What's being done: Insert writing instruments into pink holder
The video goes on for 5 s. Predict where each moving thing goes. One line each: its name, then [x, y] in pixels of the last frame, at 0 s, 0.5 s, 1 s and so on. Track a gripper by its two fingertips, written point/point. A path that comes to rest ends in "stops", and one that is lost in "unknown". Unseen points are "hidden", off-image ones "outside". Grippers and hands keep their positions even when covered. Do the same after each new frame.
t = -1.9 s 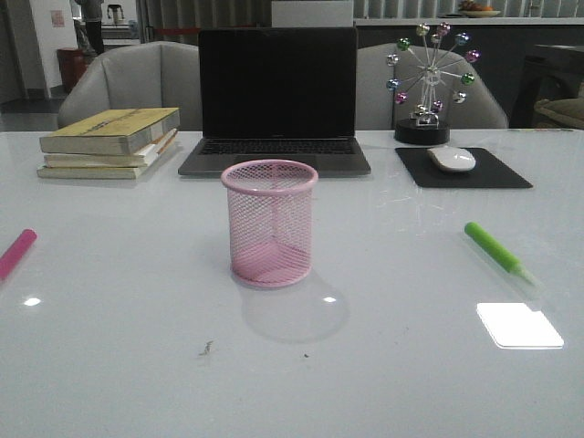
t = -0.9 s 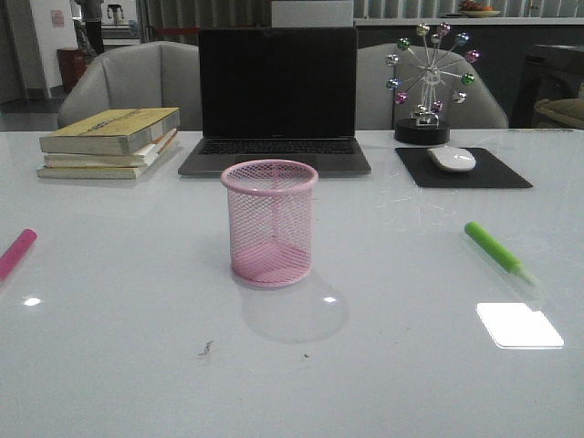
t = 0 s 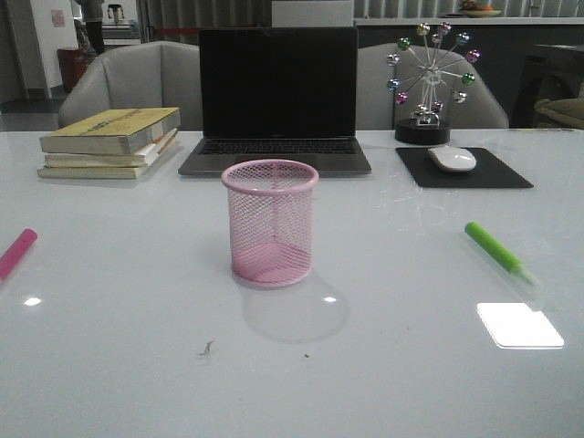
green highlighter pen: [503, 255] [503, 255] [503, 255] [503, 255] [503, 255] [503, 255] [503, 255] [501, 252] [471, 213] [357, 130] [259, 129]
robot's right gripper: outside outside outside outside [525, 163]/[576, 159] [482, 207]/[527, 207] [480, 248]/[524, 247] [488, 251]/[512, 250] [456, 228]/[479, 229] [324, 76]/[347, 76] [238, 84]/[263, 83]

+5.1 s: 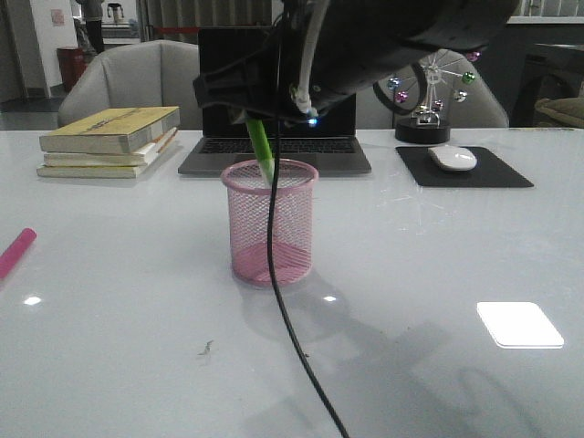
green highlighter pen: [261, 148] [274, 196] [276, 203] stops
robot's left gripper: outside outside outside outside outside outside outside outside/[22, 220] outside/[27, 254] outside/[28, 259] outside/[17, 262]
robot's right gripper: [239, 113]/[264, 112] [237, 132]/[272, 131] [339, 66]/[383, 66] outside outside outside outside outside stops

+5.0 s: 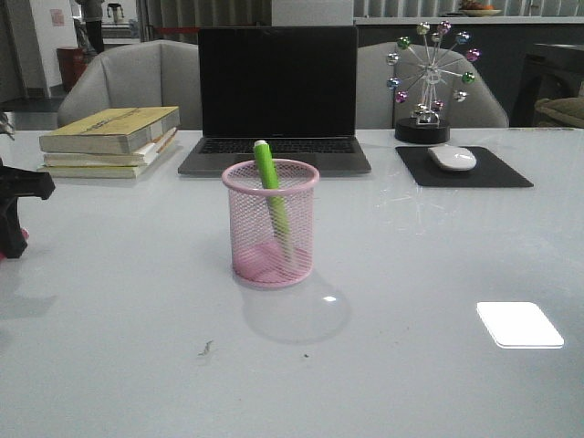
green highlighter pen: [276, 203] [276, 203] [276, 203] [276, 203] [276, 203] [276, 203] [271, 204] [263, 205] [286, 208] stops
pink highlighter pen: [2, 256] [31, 182] [121, 90] [220, 49] [265, 98] [276, 126] [279, 149] [277, 204] [284, 203] stops
robot's left gripper: outside/[17, 261] [29, 207]/[49, 205] [133, 53]/[150, 53] outside [275, 62]/[295, 58] [280, 107]/[298, 105] [274, 106]/[307, 102] outside outside outside outside

